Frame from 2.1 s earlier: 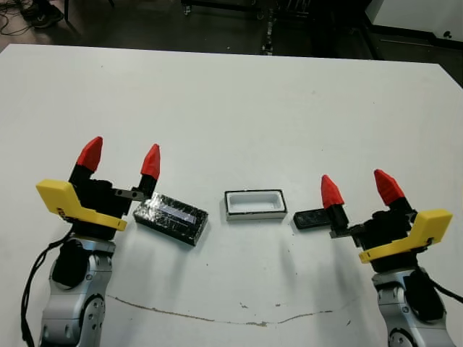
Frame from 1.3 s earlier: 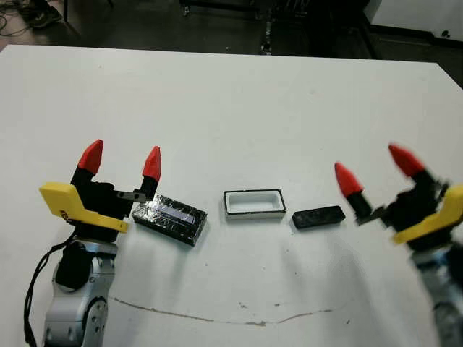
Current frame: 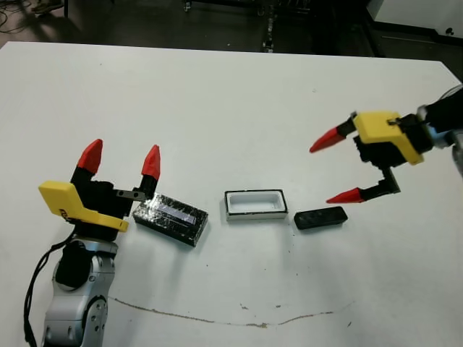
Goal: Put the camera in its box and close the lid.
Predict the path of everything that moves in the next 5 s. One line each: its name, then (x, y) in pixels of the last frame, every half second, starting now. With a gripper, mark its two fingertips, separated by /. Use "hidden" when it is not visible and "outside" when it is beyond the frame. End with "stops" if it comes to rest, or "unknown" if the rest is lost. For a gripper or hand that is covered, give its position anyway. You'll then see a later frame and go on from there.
small black camera: (320, 218) (320, 218) (320, 218) (320, 218) (320, 218) (320, 218) (320, 216) (319, 213) (323, 190) (311, 155) (274, 156)
right gripper: (326, 202)/(310, 152) (321, 220)/(305, 176) (320, 228)/(302, 185) (320, 237)/(301, 193) (319, 244)/(301, 200) (317, 247)/(300, 203) (312, 238)/(300, 204) (307, 227)/(301, 203) (306, 198)/(306, 181) (292, 160)/(296, 142) (257, 162)/(260, 143)

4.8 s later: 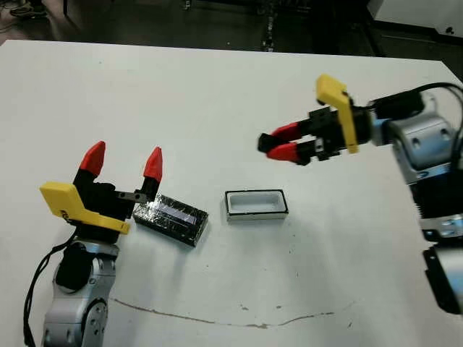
small black camera: (284, 149) (260, 167) (260, 177) (259, 187) (258, 192) (259, 194) (258, 196) (258, 198) stops
right gripper: (266, 155)/(270, 135) (243, 173)/(246, 154) (242, 183)/(245, 165) (242, 193)/(244, 175) (242, 199)/(243, 181) (242, 200)/(244, 183) (242, 202)/(243, 185) (242, 205)/(242, 188) (243, 207)/(243, 190) (245, 209)/(244, 191) (250, 206)/(249, 183)

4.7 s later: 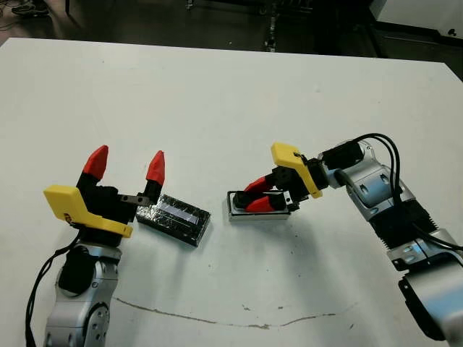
left gripper: (106, 145)/(162, 150) (107, 146)/(162, 151) (107, 146)/(163, 151) (108, 146)/(163, 151) (110, 130)/(161, 150) (112, 115)/(159, 148) (124, 112)/(151, 158) (152, 127)/(131, 184) (174, 154)/(155, 205) (190, 176)/(172, 223) (195, 187)/(176, 235)
right gripper: (245, 210)/(244, 192) (254, 203)/(253, 177) (263, 197)/(263, 162) (271, 190)/(272, 147) (300, 187)/(306, 160) (330, 183)/(340, 172) (346, 182)/(357, 181) (344, 184)/(348, 182) stops

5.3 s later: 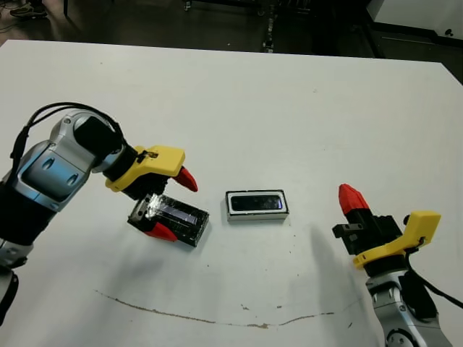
glossy black box lid: (171, 218) (171, 218) (171, 218) (171, 218) (170, 219) (175, 212) (184, 193) (195, 176) (204, 186) (213, 194) (223, 196)
left gripper: (197, 192)/(176, 240) (200, 195)/(178, 244) (200, 202)/(176, 249) (198, 204)/(176, 251) (196, 206)/(182, 243) (197, 198)/(190, 233) (198, 175)/(203, 206) (199, 153)/(219, 178) (209, 164)/(228, 188) (220, 173)/(238, 196) (232, 176)/(247, 201)
right gripper: (341, 185)/(344, 184) (340, 186)/(343, 185) (338, 187)/(341, 185) (336, 188)/(339, 187) (334, 189)/(338, 188) (331, 190)/(334, 189) (328, 191)/(332, 190) (327, 193)/(330, 191) stops

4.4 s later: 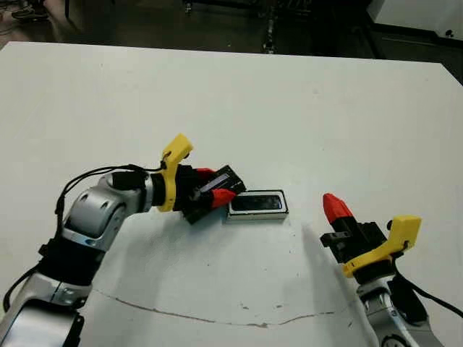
glossy black box lid: (211, 194) (221, 195) (231, 197) (240, 199) (247, 199) (253, 199) (256, 200) (257, 201) (258, 201) stops
left gripper: (217, 173)/(236, 195) (230, 175)/(245, 200) (243, 178)/(255, 205) (255, 180)/(264, 210) (260, 179)/(269, 211) (266, 179)/(276, 210) (269, 181)/(278, 212) (270, 183)/(279, 213) (271, 184)/(280, 214) stops

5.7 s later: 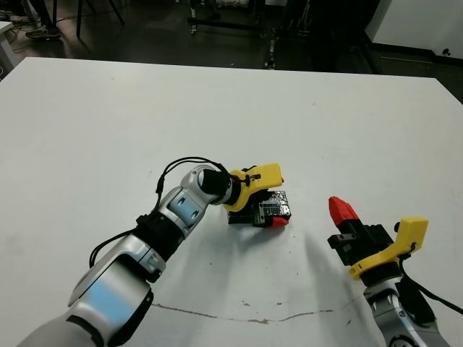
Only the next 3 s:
left gripper: (284, 181)/(289, 222) (281, 178)/(288, 223) (269, 175)/(282, 217) (245, 175)/(265, 213) (217, 179)/(239, 215) (171, 152)/(205, 177) (136, 136)/(173, 147)
right gripper: (330, 198)/(333, 197) (330, 198)/(333, 197) (330, 198)/(333, 197) (330, 198)/(333, 197) (329, 198)/(332, 197) (330, 195)/(334, 194) (340, 182)/(343, 180)

